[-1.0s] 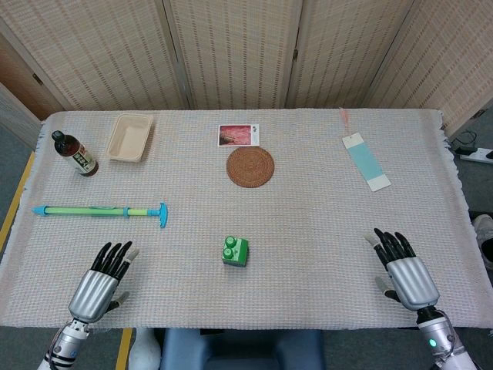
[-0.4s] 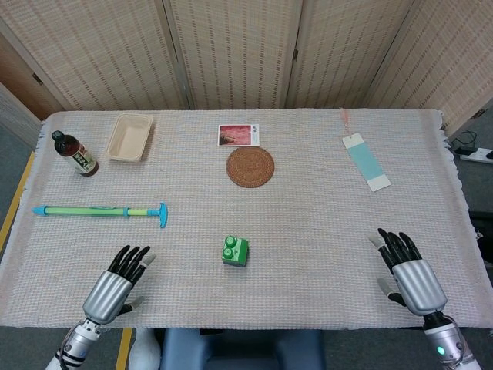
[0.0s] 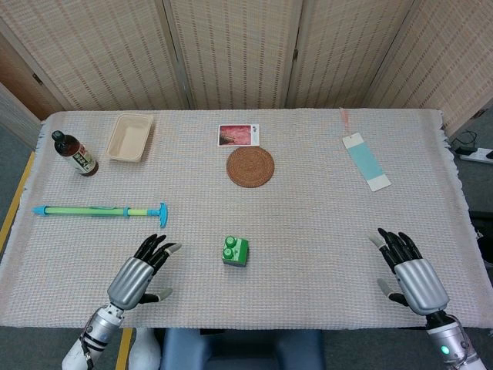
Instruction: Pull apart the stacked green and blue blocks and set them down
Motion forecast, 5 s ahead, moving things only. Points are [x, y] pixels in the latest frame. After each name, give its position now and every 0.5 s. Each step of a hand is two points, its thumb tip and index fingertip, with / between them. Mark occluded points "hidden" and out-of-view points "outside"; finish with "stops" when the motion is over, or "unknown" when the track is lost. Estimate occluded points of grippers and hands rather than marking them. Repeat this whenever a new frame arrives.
green block: [235, 251] [235, 251] [235, 251] [235, 251] [234, 251] [232, 251] [228, 248] [226, 243] stops
blue block: [236, 254] [236, 254] [236, 254] [236, 254] [236, 254] [236, 252] [235, 249] [236, 244] stops
left robot hand: [172, 290]/[181, 245] [206, 274]/[211, 224] [228, 271]/[233, 224] [230, 266]/[236, 226] [229, 266]/[235, 231] [227, 265]/[231, 236] [224, 264]/[224, 234] [223, 259]/[222, 228] stops
right robot hand: [377, 279]/[369, 236] [381, 276]/[373, 233] [384, 272]/[377, 228] [386, 271]/[380, 227] [384, 271]/[378, 227] [381, 271]/[373, 227] [345, 270]/[338, 226] [293, 266]/[284, 223] [258, 262]/[249, 220] [243, 262]/[234, 222] [239, 259]/[230, 227]

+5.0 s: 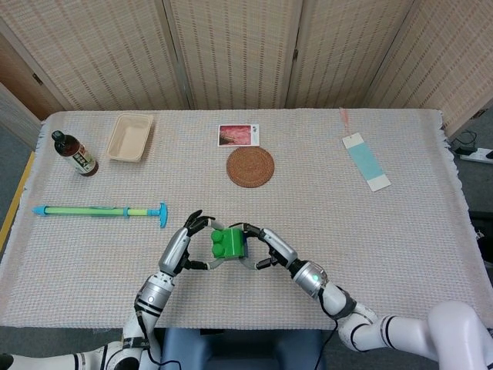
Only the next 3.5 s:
green block: [228, 243] [227, 240] [225, 234] [209, 235] [185, 244] [185, 253] stops
blue block: [237, 244] [235, 243] [235, 244] [256, 239] [299, 239] [307, 244] [308, 237] [307, 237]
left robot hand: [224, 259]/[224, 228] [224, 256]/[224, 224] [222, 250]/[221, 219] [206, 251]/[204, 221] [182, 260]/[181, 231] [179, 268]/[180, 237] [172, 266]/[172, 219] [129, 278]/[136, 233]
right robot hand: [240, 259]/[230, 227] [237, 258]/[232, 227] [241, 257]/[236, 228] [265, 252]/[254, 224] [311, 249]/[296, 224] [319, 254]/[305, 226] [336, 250]/[320, 209] [383, 251]/[373, 207]

